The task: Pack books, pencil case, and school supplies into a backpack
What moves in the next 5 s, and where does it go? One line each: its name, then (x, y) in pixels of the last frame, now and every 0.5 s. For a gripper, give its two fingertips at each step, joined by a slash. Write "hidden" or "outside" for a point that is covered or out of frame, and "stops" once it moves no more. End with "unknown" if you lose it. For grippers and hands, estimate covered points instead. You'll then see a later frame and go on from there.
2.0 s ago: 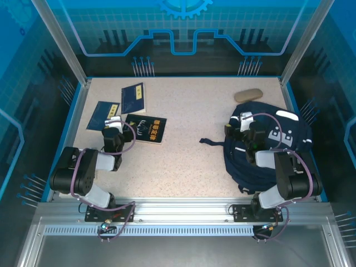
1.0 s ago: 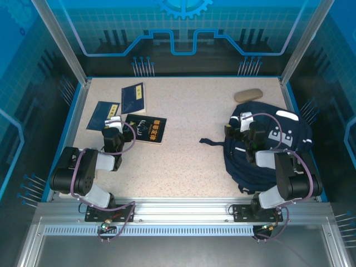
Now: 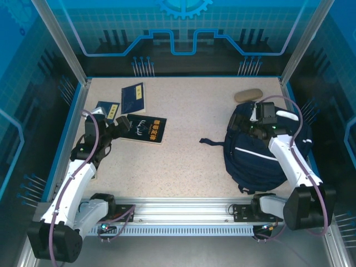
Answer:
navy backpack: (264, 146) (259, 146) (248, 144) (228, 140) (211, 137) (200, 134) (190, 131) (186, 130) stops
black book with orange title: (144, 129) (144, 129) (144, 129) (144, 129) (141, 129) (134, 130) (127, 131) (124, 131) stops
left gripper: (121, 117)/(127, 120) (125, 120)/(130, 124) (133, 124)/(136, 130) (145, 128)/(147, 137) (156, 133)/(158, 143) (168, 137)/(168, 148) (179, 141)/(178, 152) (191, 143)/(189, 154) (206, 143)/(201, 153) (213, 142)/(208, 151) (212, 140)/(207, 148)
right gripper: (234, 115)/(230, 128) (219, 129)/(216, 138) (209, 135)/(207, 143) (207, 129)/(205, 139) (205, 125)/(203, 135) (202, 122)/(201, 132) (199, 119)/(198, 128) (208, 123)/(206, 132) (223, 130)/(220, 140) (229, 134)/(225, 144) (227, 136)/(224, 146)

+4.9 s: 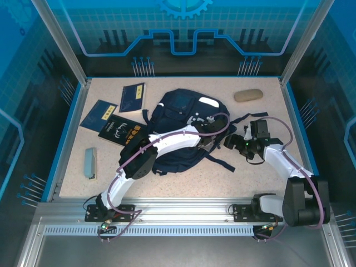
left gripper: (214, 142)/(209, 151) (204, 130)/(200, 137) (200, 125)/(196, 132) (196, 123)/(193, 130) (194, 121)/(191, 128) (193, 121)/(190, 128) (193, 118)/(192, 125) stops
right gripper: (228, 136)/(224, 145) (222, 137)/(221, 147) (215, 134)/(214, 143) (211, 131)/(210, 140) (209, 130)/(209, 139) (204, 136)/(205, 145) (208, 139)/(210, 148) (206, 136)/(208, 145) (207, 133)/(209, 142) (206, 133)/(208, 142) (202, 136)/(205, 145)

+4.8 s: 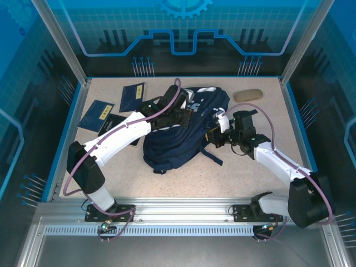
left gripper: (190, 117)/(187, 125) (194, 115)/(192, 123) (198, 113)/(197, 120) (197, 115)/(196, 122) (196, 117)/(196, 124) (197, 118)/(197, 125) (199, 118)/(198, 126) (191, 130)/(190, 139) (183, 142)/(183, 152) (177, 151)/(177, 162) (177, 151)/(178, 159)
right gripper: (205, 133)/(208, 141) (198, 142)/(201, 149) (190, 150)/(194, 157) (197, 143)/(197, 151) (200, 137)/(197, 146) (194, 138)/(191, 147) (188, 139)/(185, 148) (185, 138)/(182, 146) (181, 138)/(179, 144) (178, 137)/(176, 142) (176, 136)/(174, 141)

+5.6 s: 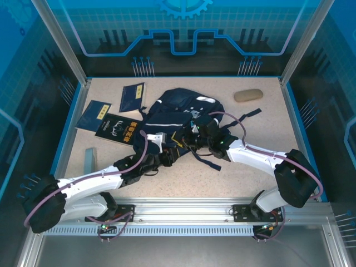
navy backpack: (178, 123) (178, 123) (186, 125) (197, 127) (201, 127) (201, 128) (186, 129) (178, 129) (179, 129) (181, 129) (184, 128)
left gripper: (178, 150)/(179, 155) (175, 150)/(176, 154) (168, 152)/(169, 156) (169, 154)/(170, 158) (174, 155)/(174, 159) (180, 160)/(180, 164) (185, 163)/(185, 167) (194, 162)/(193, 166) (196, 161)/(195, 165) (189, 161)/(188, 165) (176, 158)/(175, 161)
right gripper: (174, 134)/(172, 139) (175, 134)/(172, 139) (185, 137)/(183, 142) (198, 140)/(196, 145) (203, 139)/(201, 145) (207, 141)/(204, 147) (203, 136)/(201, 142) (208, 132)/(206, 138) (204, 139)/(202, 145) (207, 140)/(205, 146) (211, 137)/(209, 143)

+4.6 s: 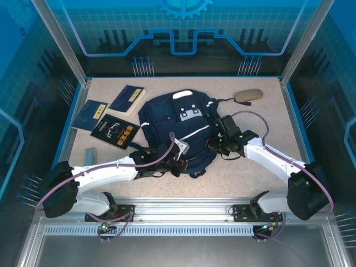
navy backpack: (181, 130) (185, 128) (187, 129) (189, 129) stops
left gripper: (187, 161)/(186, 165) (173, 157)/(172, 160) (174, 156)/(173, 160) (181, 156)/(180, 160) (181, 157)/(180, 161) (180, 157)/(179, 161) (179, 157)/(178, 161) (179, 158)/(178, 162) (181, 160)/(179, 164) (187, 161)/(186, 165) (188, 161)/(187, 165)
right gripper: (209, 140)/(206, 146) (212, 136)/(210, 142) (202, 133)/(200, 141) (195, 141)/(191, 149) (199, 144)/(195, 151) (196, 149)/(197, 156) (193, 154)/(199, 161) (194, 154)/(202, 162) (197, 151)/(204, 160) (200, 155)/(210, 166) (203, 157)/(211, 166)

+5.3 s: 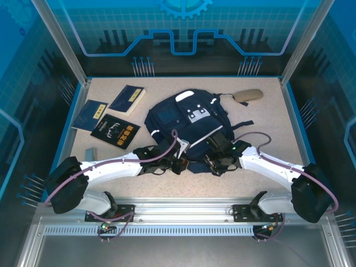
navy backpack: (191, 129) (191, 128) (190, 127) (188, 127) (186, 127) (188, 125) (196, 118) stops
black book with orange title: (115, 132) (115, 132) (115, 132) (115, 132) (115, 132) (115, 132) (115, 132) (115, 132) (117, 134) (119, 137) (137, 158)
left gripper: (189, 161)/(187, 165) (178, 154)/(177, 158) (167, 147)/(167, 151) (163, 136)/(163, 143) (164, 123)/(166, 135) (177, 114)/(179, 125) (181, 105)/(184, 115) (154, 105)/(159, 115) (143, 113)/(149, 122) (136, 123)/(142, 132) (154, 144)/(159, 152)
right gripper: (205, 158)/(211, 166) (205, 157)/(211, 164) (206, 155)/(211, 163) (198, 148)/(199, 155) (188, 138)/(185, 146) (199, 135)/(196, 145) (202, 138)/(199, 150) (198, 138)/(196, 150) (190, 137)/(189, 149) (181, 137)/(180, 149) (177, 139)/(176, 152)

